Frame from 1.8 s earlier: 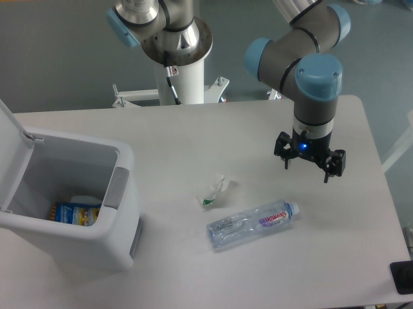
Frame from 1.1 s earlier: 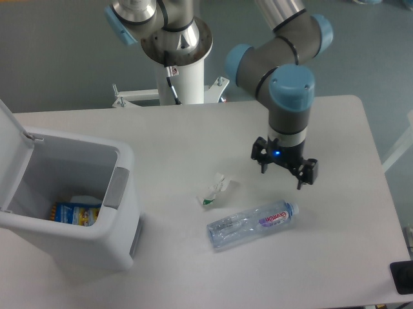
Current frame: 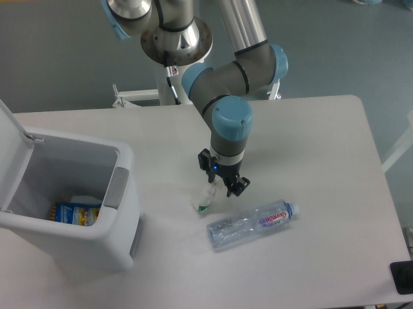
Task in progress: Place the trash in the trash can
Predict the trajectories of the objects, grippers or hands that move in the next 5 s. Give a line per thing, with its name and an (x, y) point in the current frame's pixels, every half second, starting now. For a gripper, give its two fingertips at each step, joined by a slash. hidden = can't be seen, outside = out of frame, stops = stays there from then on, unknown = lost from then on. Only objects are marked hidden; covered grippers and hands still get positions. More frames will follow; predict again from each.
crumpled white and green wrapper: (206, 197) (212, 200) (220, 203) (216, 201) (166, 185) (96, 166) hidden hidden hidden hidden hidden
gripper: (224, 191)/(216, 184) (216, 188)/(216, 188) (221, 185)/(221, 185) (225, 192)/(225, 192) (166, 162)/(166, 162) (83, 145)/(77, 142) (93, 162)/(55, 139) (238, 186)/(192, 172) (281, 221)/(243, 203) (261, 240)/(230, 218) (241, 245)/(214, 221)

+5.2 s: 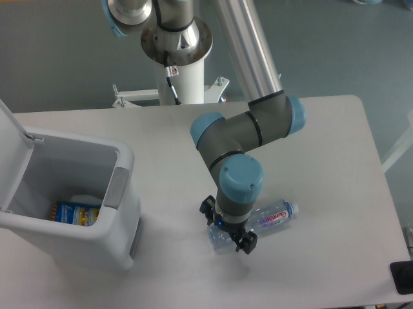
clear plastic water bottle: (251, 225) (253, 225) (248, 218) (252, 235) (239, 239) (172, 215) (62, 158) (37, 156) (64, 209) (56, 212) (56, 212)
gripper: (239, 247)/(213, 223) (232, 249)/(211, 228) (227, 248)/(217, 239) (239, 267)/(227, 260) (235, 267)/(217, 259) (163, 242)/(144, 227) (41, 159)/(25, 139) (10, 166)/outside (52, 185)/(18, 135) (223, 204)/(176, 170) (317, 204)/(273, 192)

